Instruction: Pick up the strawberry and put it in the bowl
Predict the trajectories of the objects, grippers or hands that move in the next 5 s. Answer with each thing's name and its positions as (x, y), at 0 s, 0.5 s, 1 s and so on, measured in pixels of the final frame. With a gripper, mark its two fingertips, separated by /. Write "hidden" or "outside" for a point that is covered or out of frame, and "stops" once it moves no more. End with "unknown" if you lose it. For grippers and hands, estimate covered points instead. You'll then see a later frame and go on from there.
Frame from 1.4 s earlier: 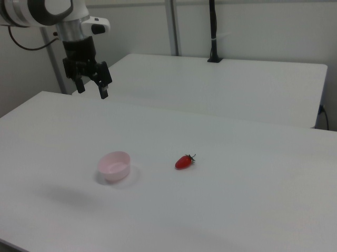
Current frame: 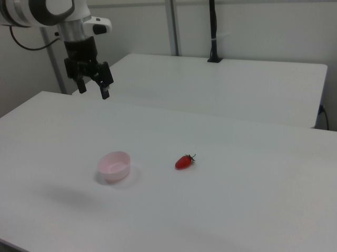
red strawberry: (184, 162) (184, 162) (184, 162) (184, 162) (184, 162) (184, 162) (184, 162) (185, 163) (177, 153) (158, 152) (135, 155)
gripper: (106, 98)/(85, 93) (117, 102)/(96, 97) (145, 116)/(126, 109) (173, 137)/(157, 128) (184, 155)/(172, 145) (188, 164)/(178, 155) (190, 164)/(181, 156) (190, 164)/(184, 159) (188, 156)/(180, 153) (153, 137)/(144, 135) (126, 151)/(117, 149)

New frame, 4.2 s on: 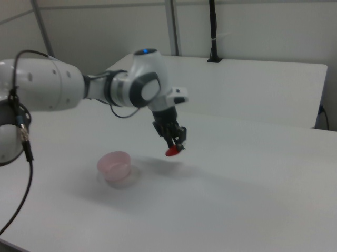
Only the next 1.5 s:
red strawberry: (174, 150) (151, 153) (128, 156) (117, 163)
gripper: (180, 150)/(172, 147) (139, 138)/(130, 136) (123, 154)/(114, 153) (122, 159)/(109, 157)

